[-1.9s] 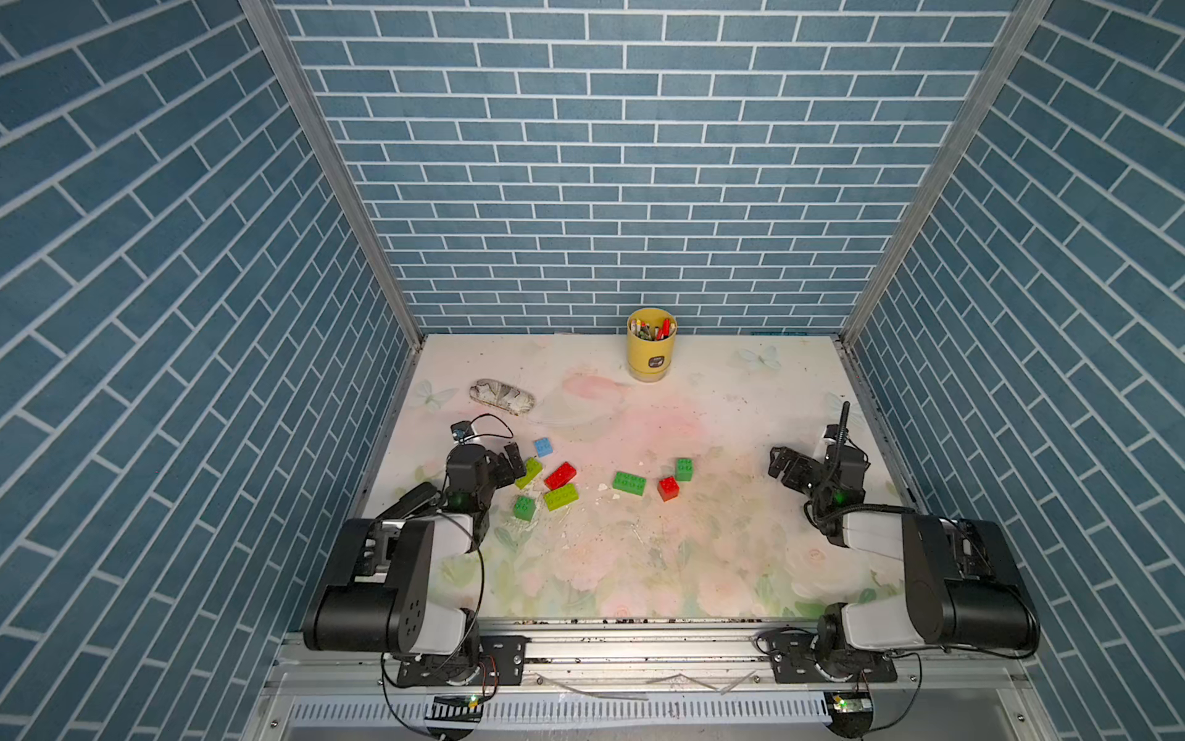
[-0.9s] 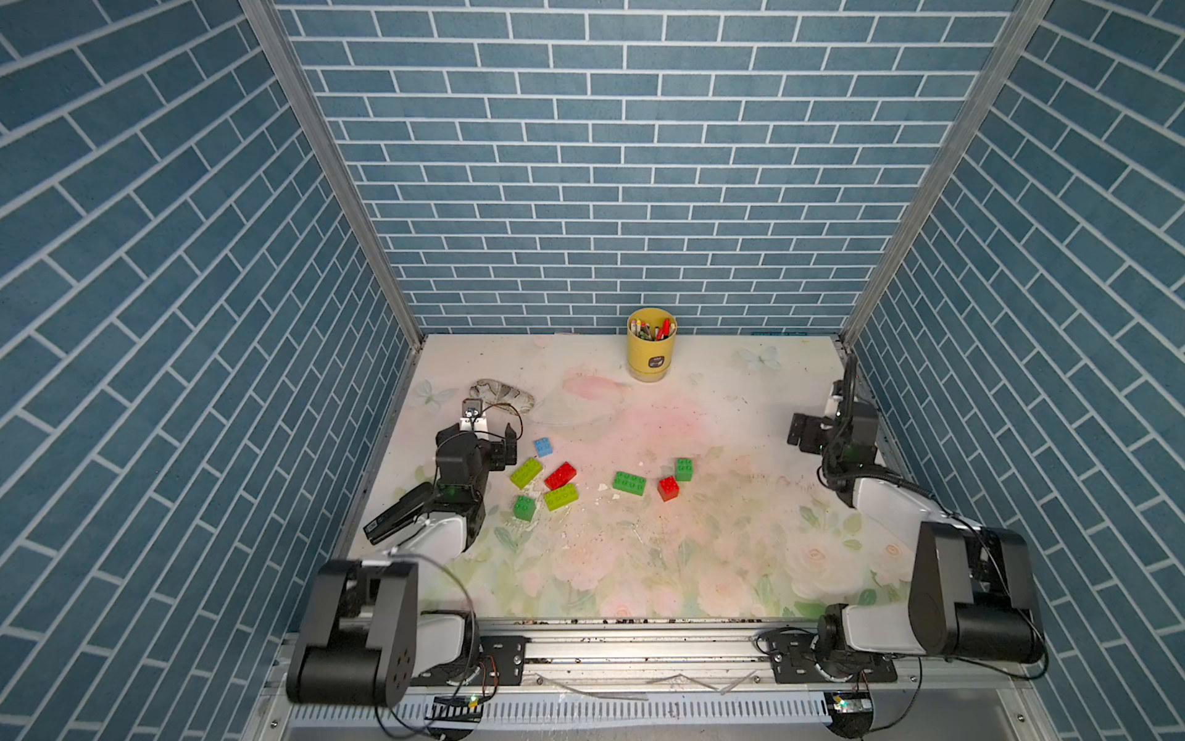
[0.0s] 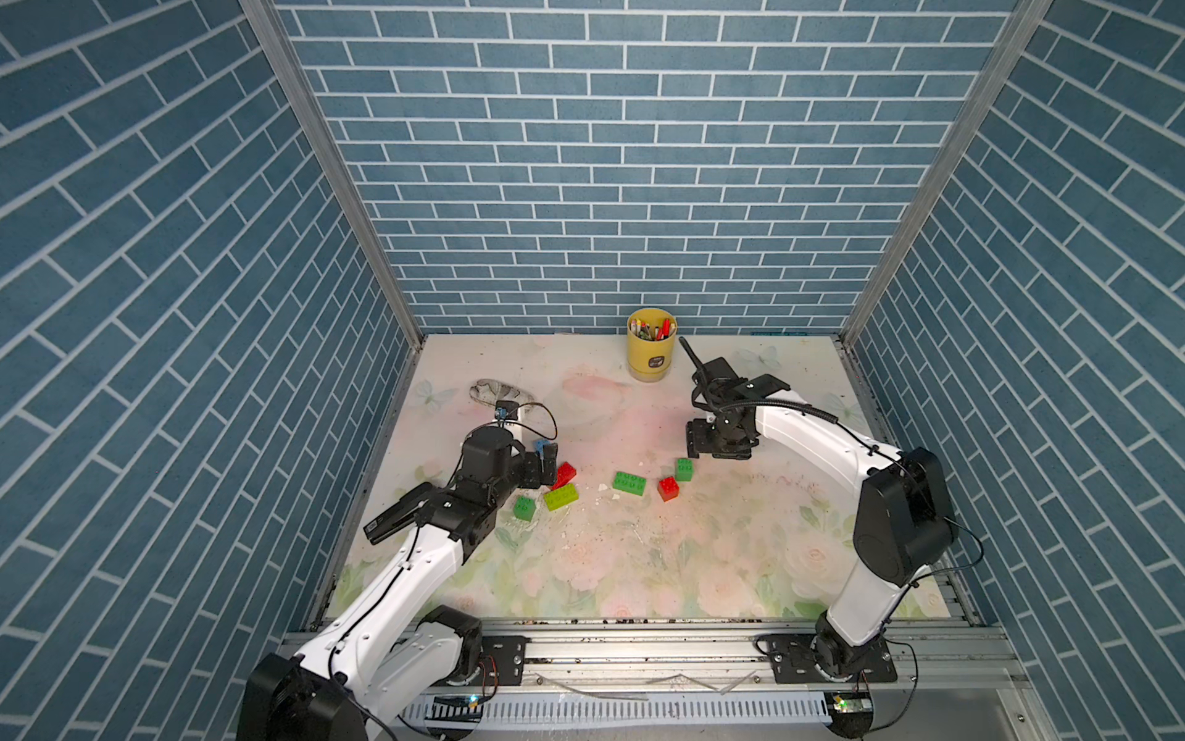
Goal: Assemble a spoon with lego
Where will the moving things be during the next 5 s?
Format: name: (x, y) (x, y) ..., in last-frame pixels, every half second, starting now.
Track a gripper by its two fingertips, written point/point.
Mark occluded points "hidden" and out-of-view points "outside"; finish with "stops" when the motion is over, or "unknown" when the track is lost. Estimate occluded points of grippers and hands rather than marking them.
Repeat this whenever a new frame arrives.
small red square brick: (668, 487) (668, 487) (668, 487) (668, 487) (668, 487) (668, 487) (668, 489) (668, 488) (691, 464) stops
robot's left gripper: (509, 444)/(556, 447) (530, 446)/(576, 453) (532, 446)/(578, 454) (532, 448)/(578, 455) (530, 450)/(576, 457) (528, 462)/(574, 468) (532, 466)/(577, 473) (532, 467)/(577, 475) (542, 467)/(585, 479) stops
robot's right gripper: (692, 452)/(725, 453) (677, 460)/(704, 461) (678, 466)/(695, 466) (684, 466)/(699, 466) (681, 459)/(706, 457) (657, 479)/(681, 472) (657, 485)/(679, 478) (662, 488)/(675, 483) (690, 453)/(704, 452) stops

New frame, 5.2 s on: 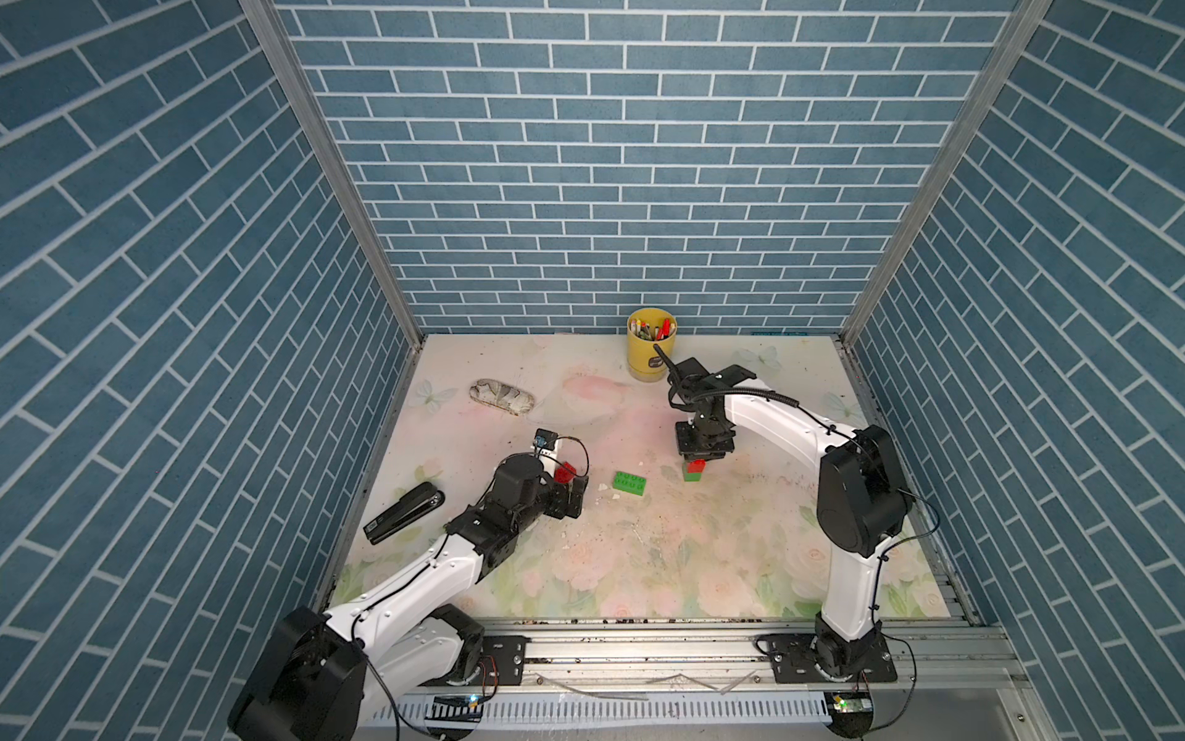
long green brick: (629, 484) (629, 484) (629, 484) (629, 484) (629, 484) (629, 486) (632, 498) (639, 508) (639, 508) (647, 496) (676, 458)
robot's left gripper: (544, 467)/(587, 480) (543, 467)/(586, 479) (540, 465)/(584, 478) (536, 468)/(581, 480) (501, 479)/(548, 477) (487, 487)/(535, 480) (488, 488)/(536, 481) (490, 489)/(538, 483) (492, 490)/(539, 485) (493, 490)/(540, 485) (535, 467)/(579, 479)
robot's right gripper: (690, 458)/(704, 458) (687, 459)/(702, 458) (674, 457)/(693, 456) (673, 453)/(707, 450) (619, 428)/(646, 424) (603, 463)/(623, 460) (603, 499)/(625, 493) (609, 500)/(651, 484) (616, 508)/(652, 494) (625, 514)/(652, 503) (667, 444)/(698, 441)

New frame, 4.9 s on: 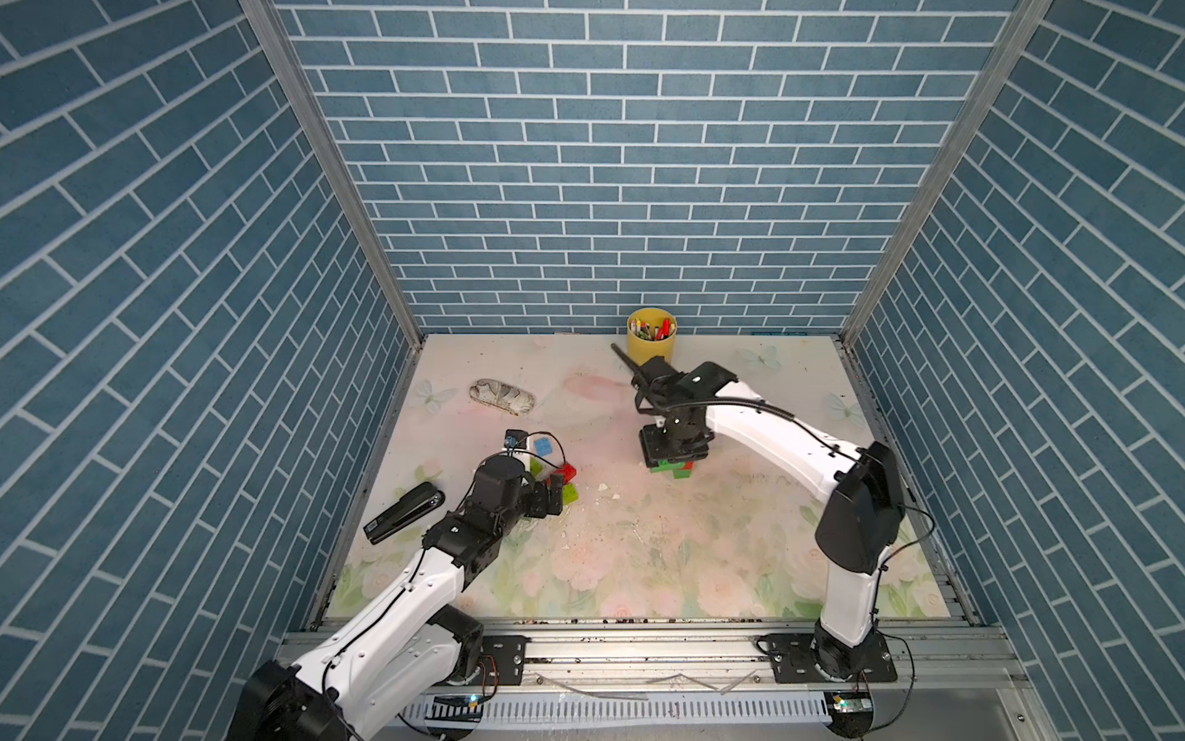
long green brick: (668, 463) (692, 447) (689, 450) stops
robot's left gripper: (517, 473)/(562, 477) (581, 464)/(618, 491) (608, 465)/(640, 499) (608, 465)/(640, 499) (607, 465)/(639, 498) (602, 463)/(636, 495) (599, 464)/(633, 496) (595, 467)/(629, 500) stops
robot's right gripper: (649, 465)/(680, 459) (676, 447)/(706, 445) (673, 451)/(702, 448) (672, 452)/(701, 449) (672, 453)/(701, 450) (670, 453)/(699, 452) (665, 465)/(702, 462) (658, 470)/(697, 469) (651, 471)/(690, 472) stops

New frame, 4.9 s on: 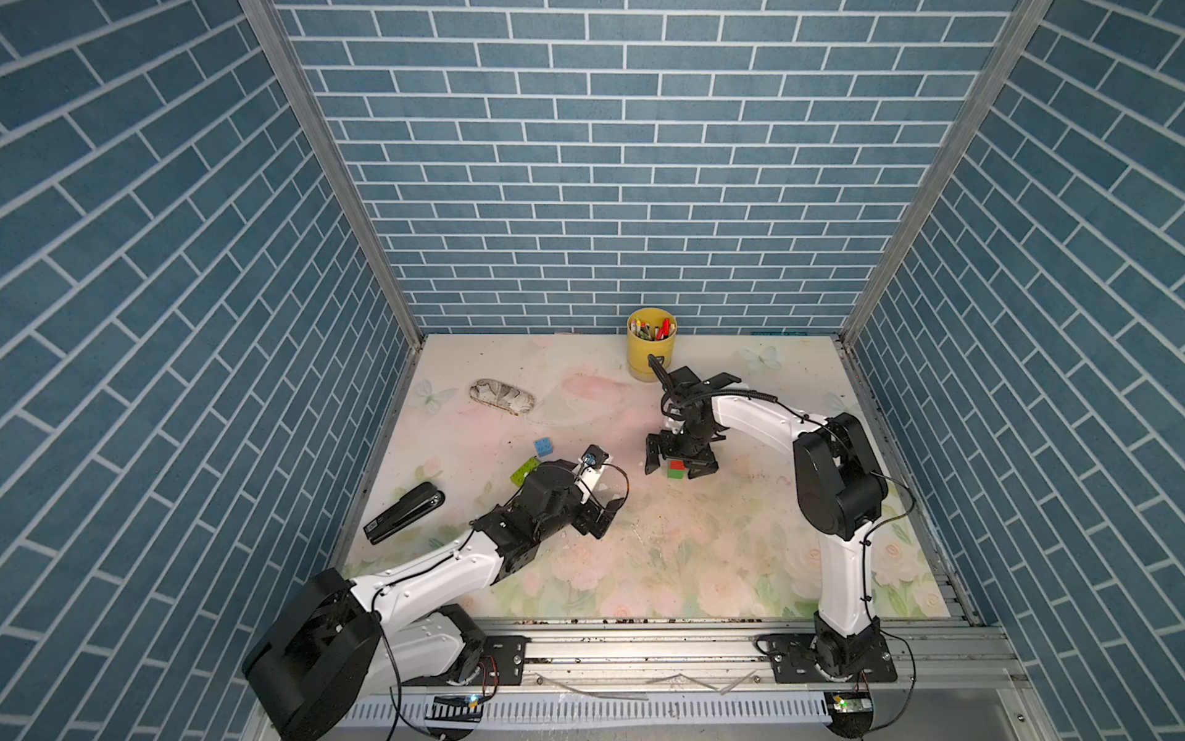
long lime brick: hidden hidden hidden (561, 496) (561, 496) (561, 496) hidden (585, 508) stops
robot's left gripper: (587, 470)/(622, 501) (580, 466)/(618, 494) (550, 463)/(596, 474) (538, 483)/(582, 478) (540, 492)/(583, 484) (541, 497)/(582, 489) (549, 498)/(581, 493) (570, 504)/(601, 506) (568, 494)/(608, 499) (554, 486)/(595, 490) (547, 486)/(588, 490)
robot's right gripper: (648, 471)/(688, 476) (653, 462)/(695, 467) (666, 452)/(711, 454) (682, 407)/(727, 408) (694, 401)/(738, 401) (694, 401)/(737, 402) (691, 410)/(733, 409) (692, 460)/(718, 437) (675, 459)/(685, 432) (674, 457)/(680, 434) (674, 459)/(678, 442)

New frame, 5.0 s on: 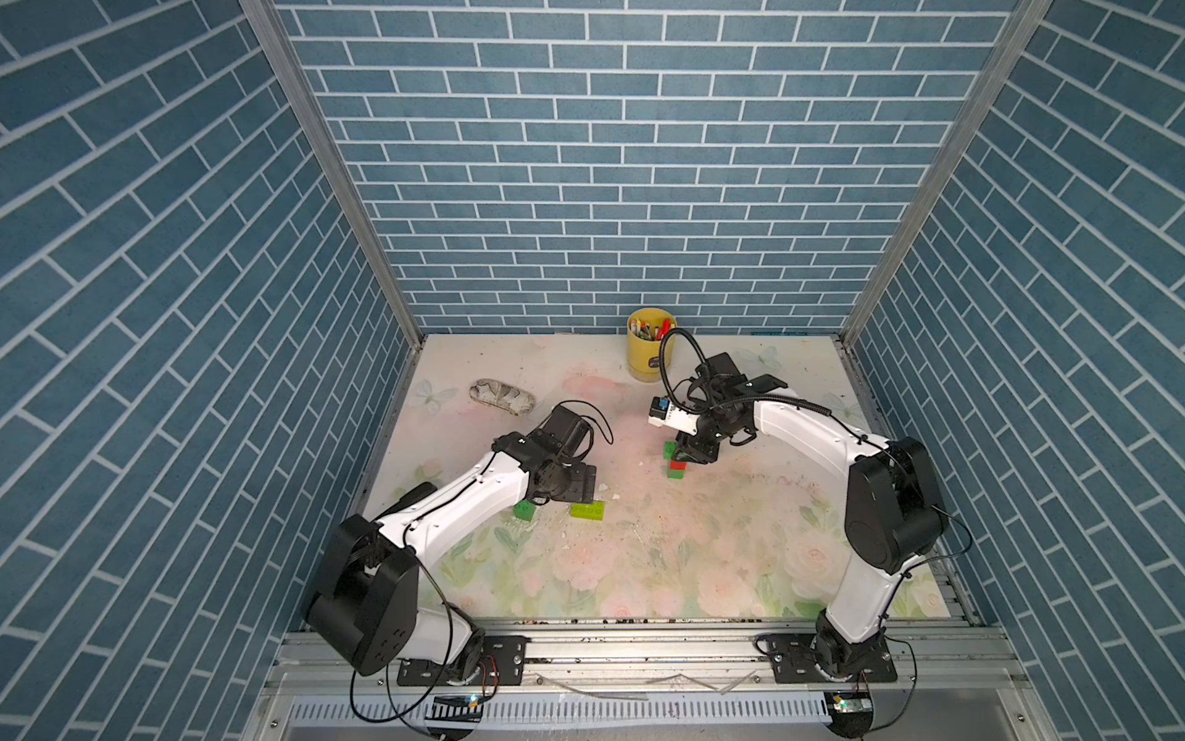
long green brick: (679, 450) (678, 450) (662, 445) (655, 443) (655, 443) hidden hidden hidden hidden hidden hidden
robot's left gripper: (547, 486)/(588, 490) (544, 487)/(585, 490) (538, 486)/(579, 488) (535, 487)/(576, 489) (534, 487)/(575, 488) (477, 478)/(517, 463) (468, 494)/(507, 475) stops
robot's right gripper: (674, 459)/(678, 442) (672, 457)/(674, 444) (656, 450)/(658, 437) (649, 450)/(652, 435) (648, 455)/(653, 431) (620, 456)/(627, 427) (584, 501)/(589, 477) (572, 504)/(577, 481) (570, 509)/(575, 486) (575, 516)/(580, 495) (578, 517)/(581, 503)

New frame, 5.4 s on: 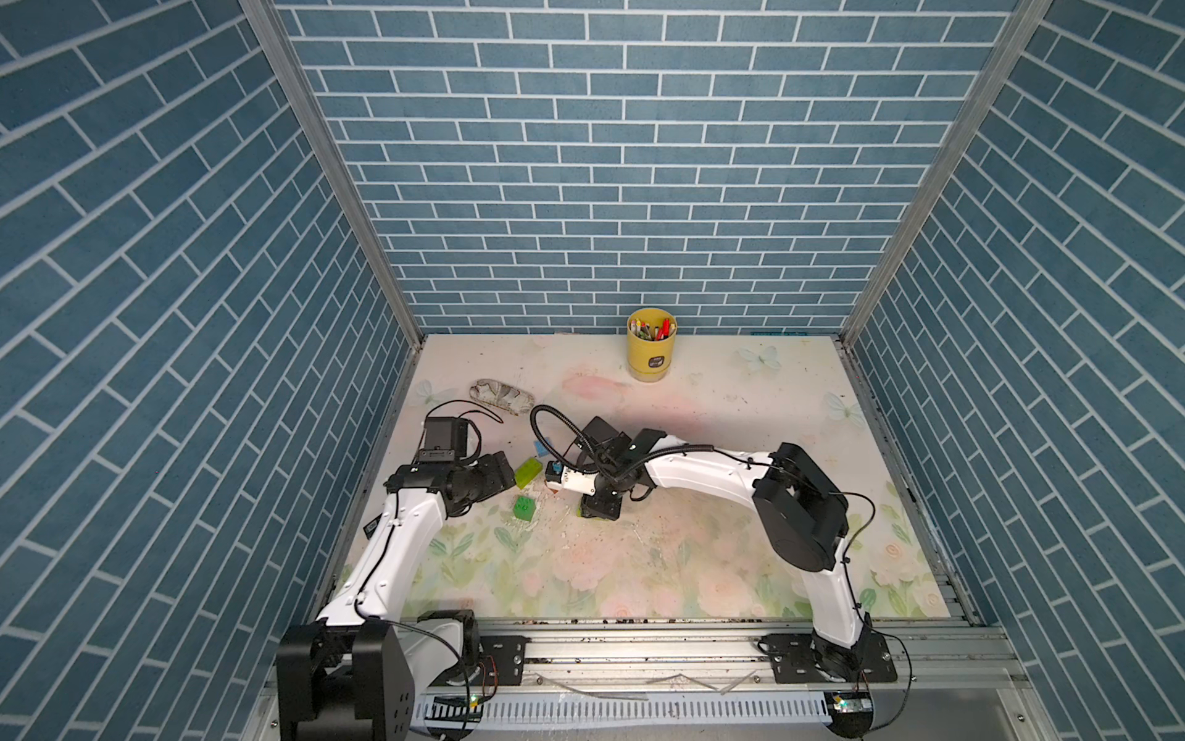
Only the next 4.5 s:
robot's left gripper: (475, 492)/(513, 473) (523, 483)/(560, 471) (572, 471)/(606, 461) (589, 467)/(622, 457) (590, 467)/(624, 457) (590, 467)/(624, 457) (590, 467)/(624, 457) (590, 468)/(623, 458) (587, 469)/(621, 460) (557, 467)/(599, 460)
robot's right gripper: (585, 513)/(588, 499) (653, 440)/(656, 426) (660, 444)/(661, 431) (660, 437)/(662, 424) (659, 438)/(660, 426) (658, 442)/(659, 430) (657, 442)/(658, 430) (656, 443)/(657, 431) (657, 451)/(660, 432) (657, 456)/(662, 423)

